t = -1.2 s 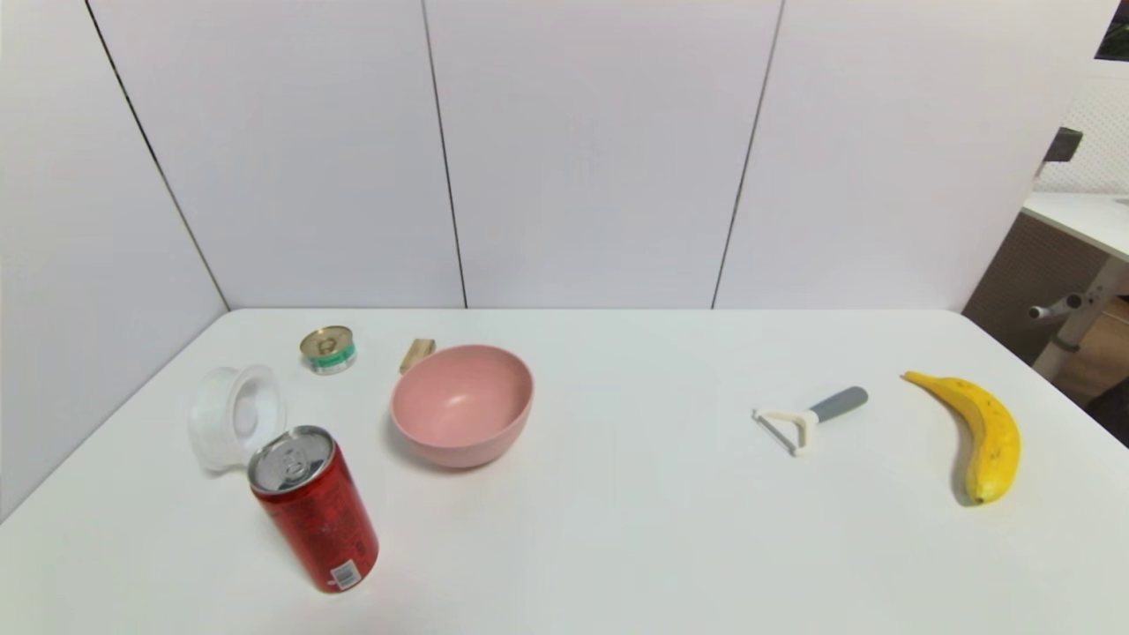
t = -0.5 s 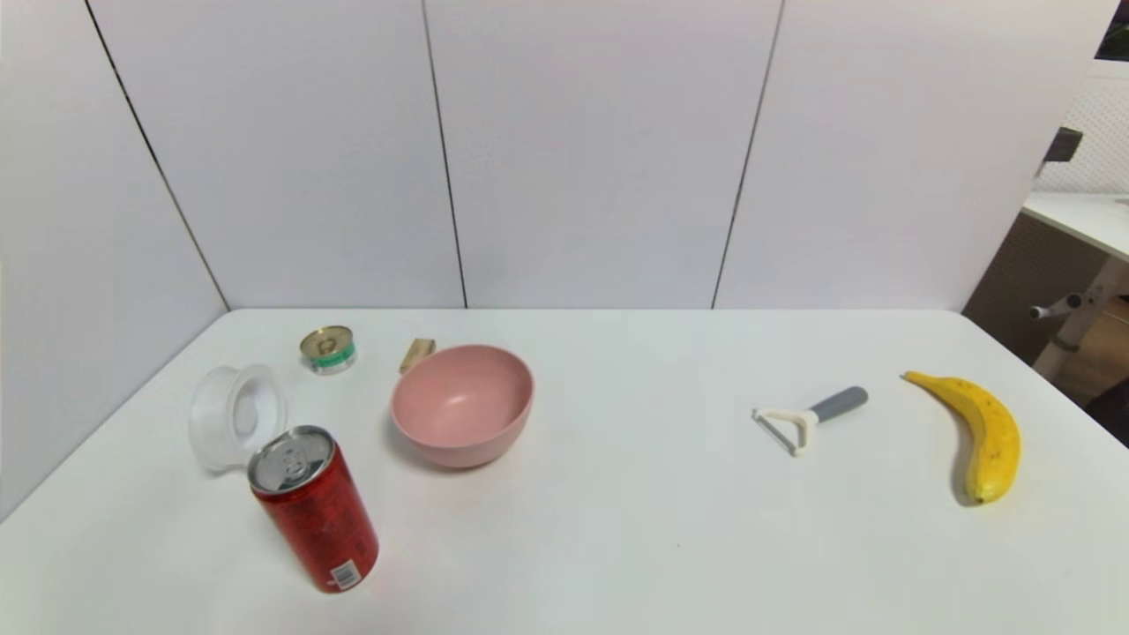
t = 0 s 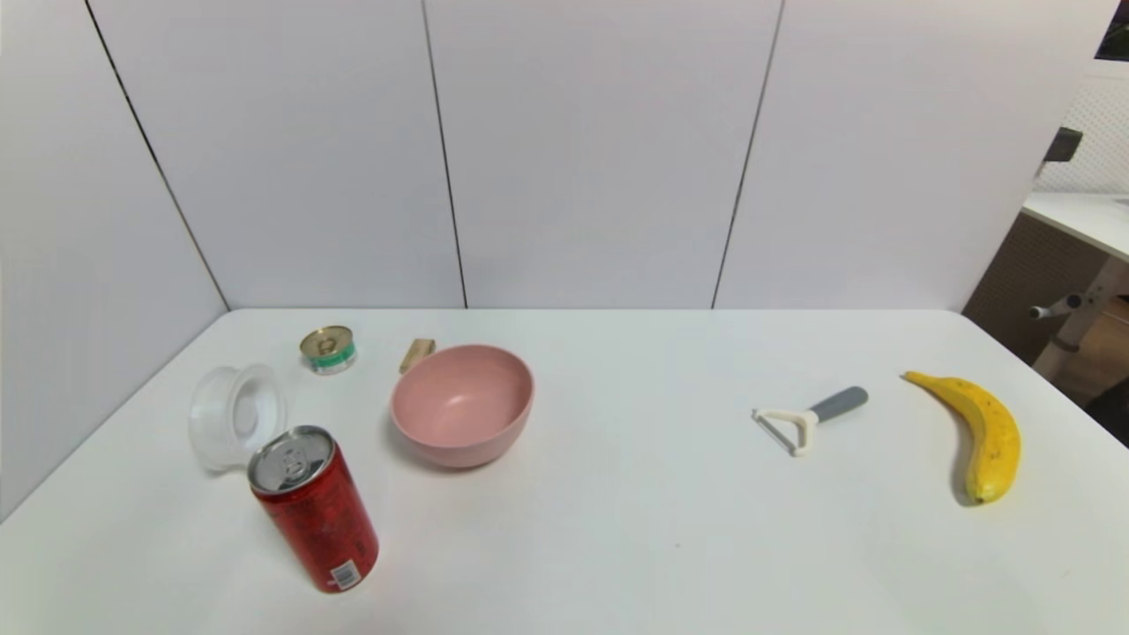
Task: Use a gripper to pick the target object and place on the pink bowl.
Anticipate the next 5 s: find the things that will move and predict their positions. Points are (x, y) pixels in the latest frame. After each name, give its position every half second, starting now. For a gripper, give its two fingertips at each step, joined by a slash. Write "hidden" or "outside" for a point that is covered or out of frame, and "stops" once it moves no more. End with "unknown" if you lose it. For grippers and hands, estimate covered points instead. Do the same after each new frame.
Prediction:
white plastic spool: (238, 418) (238, 418) (238, 418) (238, 418) (238, 418) (238, 418) (238, 418) (235, 418) (233, 392) (273, 331) (379, 297)
robot's left gripper: outside outside/(59, 628) outside/(79, 295) (90, 275)/(198, 268) (136, 366)/(235, 356) (192, 377)/(278, 371) (212, 398)/(295, 392) (232, 400)/(278, 397) (240, 393)/(268, 391) (257, 302)/(284, 305) (393, 254)/(417, 261)

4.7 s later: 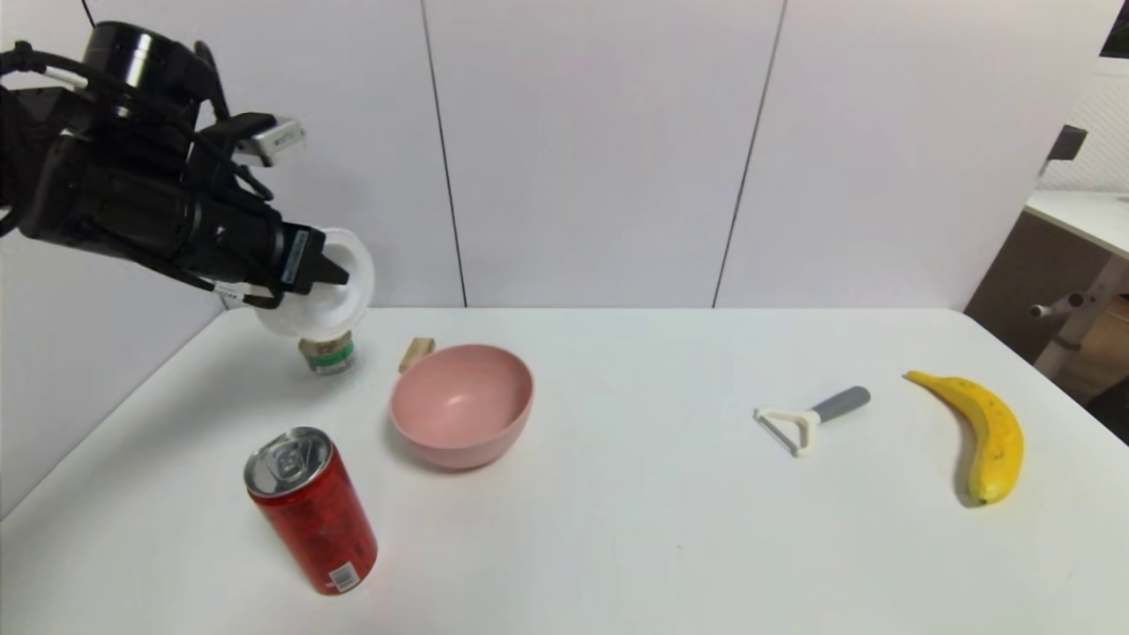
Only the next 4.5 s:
white plastic spool: (314, 284) (436, 309) (459, 371) (469, 403) (475, 413) stops
robot's left gripper: (316, 262)/(341, 266) (443, 279)/(466, 287) (466, 328)/(488, 338) (455, 329)/(502, 351) (400, 193)/(470, 214) (113, 136)/(227, 159) outside/(42, 432) outside outside outside

